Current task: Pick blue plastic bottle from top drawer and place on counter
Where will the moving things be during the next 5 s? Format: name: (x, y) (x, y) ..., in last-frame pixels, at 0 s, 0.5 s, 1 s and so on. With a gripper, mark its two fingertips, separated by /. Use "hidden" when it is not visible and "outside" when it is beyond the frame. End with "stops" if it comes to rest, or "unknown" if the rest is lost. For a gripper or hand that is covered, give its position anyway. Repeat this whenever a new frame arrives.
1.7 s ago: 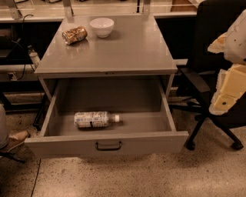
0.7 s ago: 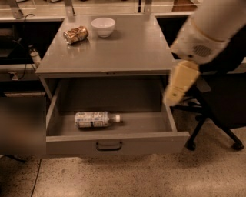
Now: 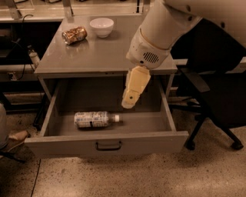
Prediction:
robot gripper with yellow fingers: (127, 105)/(128, 57) (119, 109)/(120, 63) (112, 112)/(113, 69) (112, 112)/(112, 70) (109, 115)/(108, 74) (104, 118)/(102, 78) (98, 119)/(96, 82) (93, 123)/(91, 86) (90, 128)/(89, 92) (88, 131)/(88, 97) (89, 133)/(88, 100)

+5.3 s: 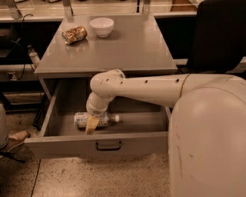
clear plastic bottle with blue label: (96, 119) (97, 118) (101, 113) (112, 101) (118, 88) (118, 84) (119, 73) (113, 57) (105, 51) (100, 49) (97, 48)
robot gripper with yellow fingers: (89, 133)/(88, 103) (91, 127)/(92, 111) (95, 122)/(96, 105) (104, 110)/(106, 93) (110, 98)/(111, 78) (110, 95)/(111, 75) (111, 85)/(111, 64) (108, 68)/(106, 48) (101, 61)/(99, 43) (97, 58)/(94, 41) (93, 57)/(90, 40)

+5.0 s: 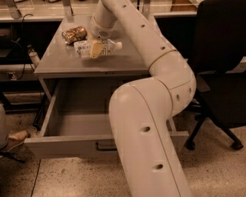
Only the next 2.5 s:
robot gripper with yellow fingers: (93, 57)/(90, 40) (93, 57)/(90, 39) (96, 60)/(92, 35) (103, 62)/(100, 29) (118, 59)/(120, 26) (128, 58)/(133, 24)

